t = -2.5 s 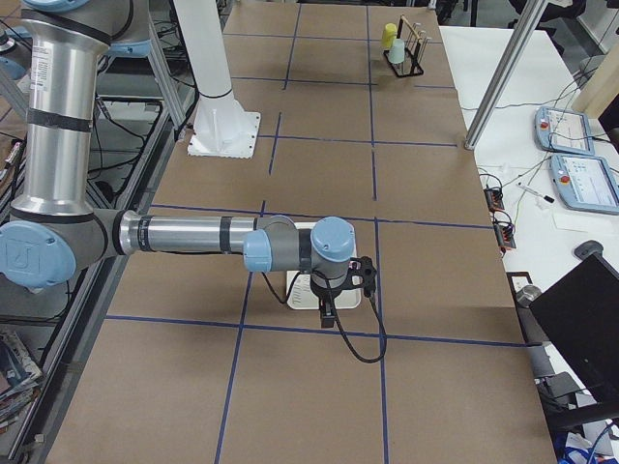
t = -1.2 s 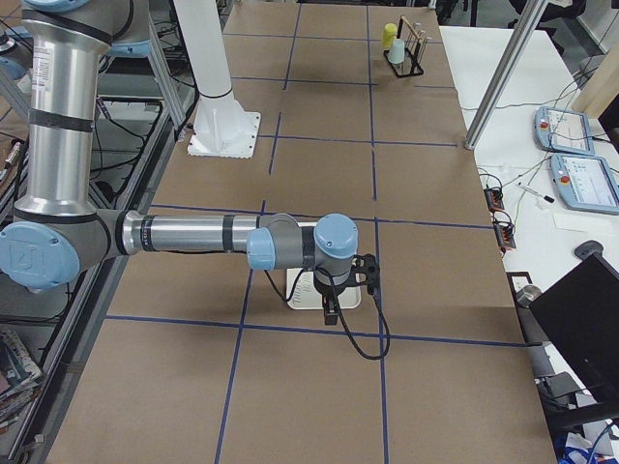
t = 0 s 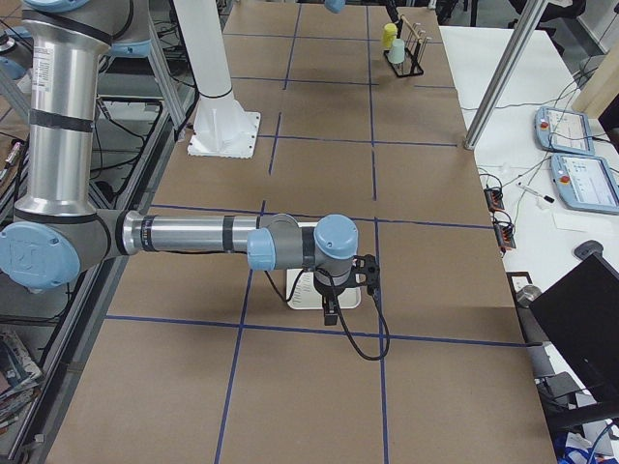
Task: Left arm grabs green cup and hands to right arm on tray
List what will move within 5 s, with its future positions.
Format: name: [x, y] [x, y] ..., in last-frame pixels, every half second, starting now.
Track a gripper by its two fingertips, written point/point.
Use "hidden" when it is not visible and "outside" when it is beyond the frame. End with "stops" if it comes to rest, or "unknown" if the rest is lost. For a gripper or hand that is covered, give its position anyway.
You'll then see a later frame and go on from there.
pale green cup: [397, 51] [397, 51] [397, 51] [397, 51] [397, 51] [397, 51] [397, 51] [397, 48] [398, 41] [398, 31] [395, 27]
robot's left gripper: [394, 19]/[397, 29] [399, 33]/[404, 44] [399, 40]/[403, 51] [397, 44]/[401, 55] [395, 47]/[399, 58] [395, 47]/[399, 59] [396, 49]/[399, 57] [397, 46]/[399, 54] [396, 37]/[397, 46] [396, 22]/[398, 31] [394, 27]/[397, 33]

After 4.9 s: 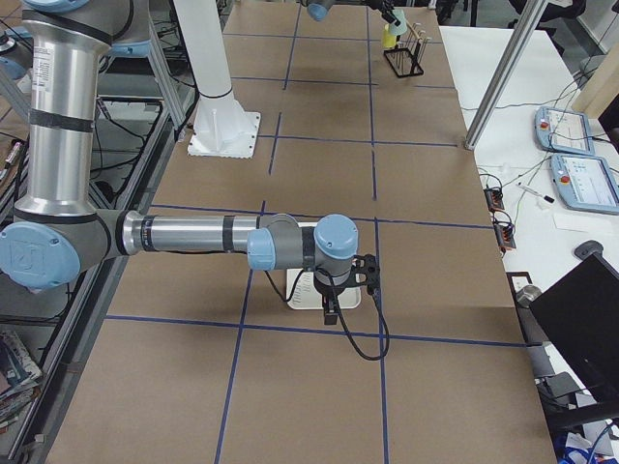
pale green cup: [398, 22] [382, 47] [367, 72] [350, 78] [333, 84] [328, 85] [327, 83] stops
robot's left gripper: [395, 23]/[398, 30] [382, 54]/[387, 57] [365, 74]/[369, 72] [348, 81]/[352, 74] [333, 89]/[336, 79] [328, 90]/[332, 78] [329, 89]/[333, 77] [328, 89]/[333, 77] [326, 89]/[332, 76] [322, 89]/[328, 76] [320, 90]/[326, 77]
robot's right gripper: [327, 283]/[330, 315] [344, 261]/[346, 293] [356, 212]/[359, 242] [361, 163]/[361, 192] [349, 122]/[349, 151] [325, 101]/[325, 126] [315, 83]/[314, 107] [321, 73]/[319, 97] [323, 69]/[321, 92] [324, 68]/[321, 92] [325, 64]/[322, 87]

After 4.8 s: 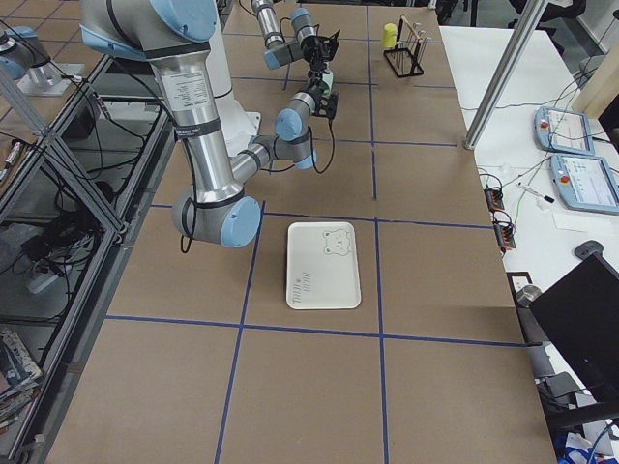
robot's right gripper: [324, 66]/[322, 90] [325, 62]/[323, 86] [325, 63]/[323, 86] [325, 64]/[323, 84] [324, 69]/[323, 78] [321, 71]/[321, 79] [320, 71]/[319, 80] [319, 71]/[318, 79] [319, 72]/[318, 78] [318, 76]/[318, 77] [316, 76]/[316, 77]

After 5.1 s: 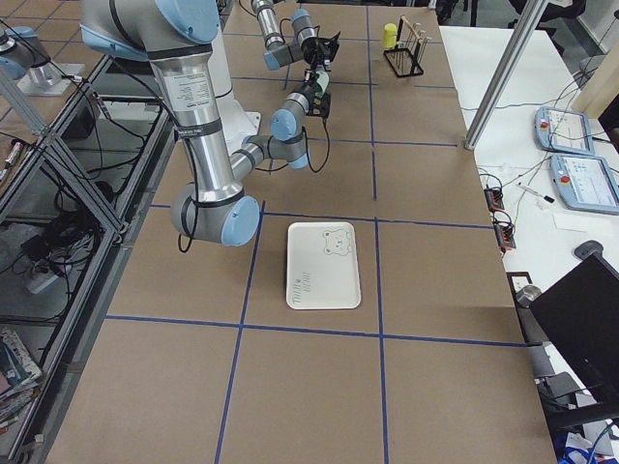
pale green cup: [320, 82] [323, 89] [326, 95] [330, 103] [343, 120] [355, 138] [364, 161] [362, 195] [346, 236] [337, 244] [329, 252]
robot's left gripper: [321, 92]/[328, 74] [329, 91]/[336, 74] [354, 90]/[362, 75] [388, 70]/[401, 58] [389, 50]/[397, 52] [378, 34]/[377, 46] [373, 9]/[369, 22] [358, 4]/[356, 13] [349, 5]/[346, 11] stops
robot's right gripper: [316, 76]/[316, 77] [316, 76]/[316, 76] [317, 86]/[317, 87] [328, 96]/[328, 97] [350, 115]/[350, 116] [358, 135]/[358, 136] [366, 158]/[366, 159] [361, 188]/[361, 189] [345, 228]/[345, 229] [339, 238]/[339, 239] [325, 241]/[326, 245]

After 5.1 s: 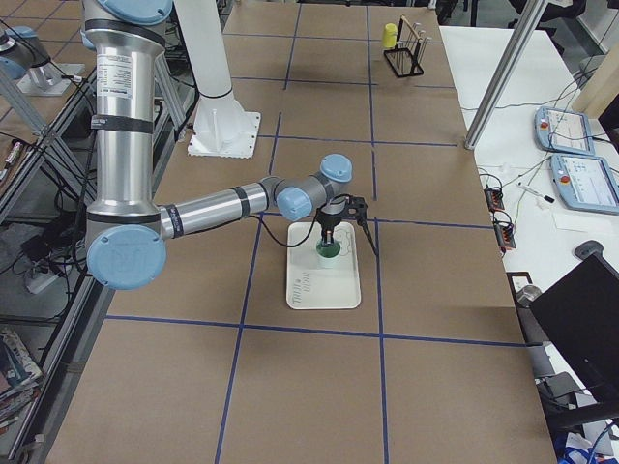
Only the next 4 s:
robot's right gripper: [324, 242]/[324, 246] [325, 227]/[326, 245] [326, 222]/[332, 245] [310, 261]/[316, 289] [289, 288]/[292, 320] [292, 288]/[295, 320] [293, 288]/[296, 319] stops

